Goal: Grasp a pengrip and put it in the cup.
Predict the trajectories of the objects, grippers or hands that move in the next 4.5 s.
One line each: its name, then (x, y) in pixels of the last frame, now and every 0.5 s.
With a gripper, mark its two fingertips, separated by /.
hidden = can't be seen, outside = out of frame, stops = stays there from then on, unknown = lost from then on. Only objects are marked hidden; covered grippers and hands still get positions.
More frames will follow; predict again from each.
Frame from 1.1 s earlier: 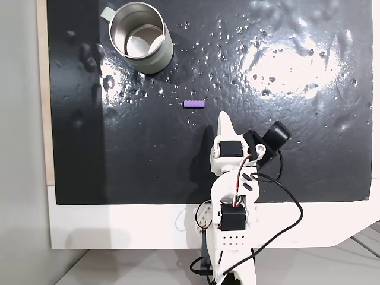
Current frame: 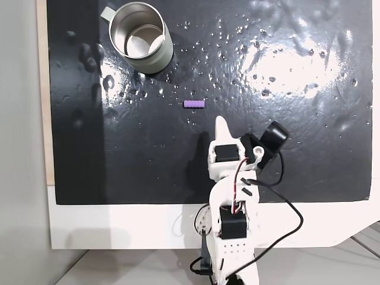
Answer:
gripper: (224, 117)/(224, 117) (205, 123)/(205, 123) (199, 120)/(203, 105) (196, 107)/(201, 89) (196, 109)/(200, 92) (196, 109)/(198, 99) (194, 103)/(194, 102) (166, 82)/(166, 81) (141, 31)/(141, 30) (117, 32)/(116, 31)

